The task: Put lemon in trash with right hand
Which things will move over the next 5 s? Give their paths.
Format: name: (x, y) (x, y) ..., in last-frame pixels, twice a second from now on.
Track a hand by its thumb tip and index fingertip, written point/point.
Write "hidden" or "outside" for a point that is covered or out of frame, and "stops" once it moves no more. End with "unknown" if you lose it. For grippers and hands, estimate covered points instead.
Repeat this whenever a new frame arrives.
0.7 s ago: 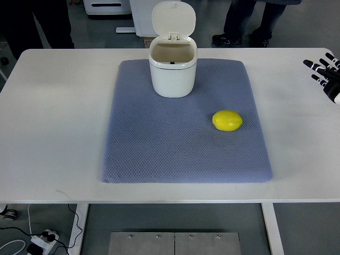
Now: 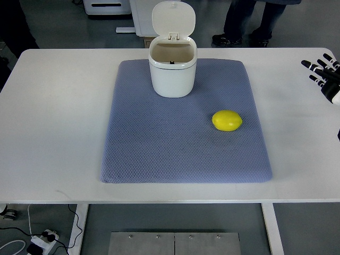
yellow lemon: (227, 121) (227, 121) (227, 121) (227, 121) (227, 121) (227, 121) (227, 121) (228, 121) (228, 122) (228, 122) (230, 99)
black and white robot hand: (302, 62)/(324, 54) (302, 57)/(325, 47) (298, 56)/(321, 41) (278, 85)/(294, 52) (255, 121)/(263, 78) (238, 132)/(244, 86) (227, 135)/(232, 89) (225, 133)/(227, 97) (223, 132)/(221, 105) (221, 129)/(217, 110) (223, 106)/(221, 86)

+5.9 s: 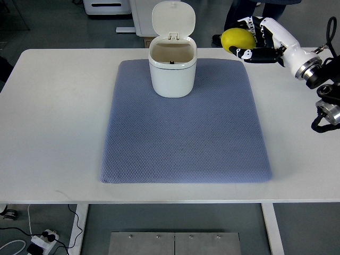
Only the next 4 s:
yellow lemon: (239, 41) (204, 38) (179, 39) (174, 41) (178, 44) hidden hidden hidden hidden
black and white robot hand: (229, 48)/(229, 26) (195, 46)/(195, 23) (170, 45)/(169, 25) (165, 47)/(164, 28) (170, 53)/(169, 30) (169, 60)/(169, 30) (182, 60)/(182, 30) (214, 60)/(217, 30) (245, 61)/(250, 33)

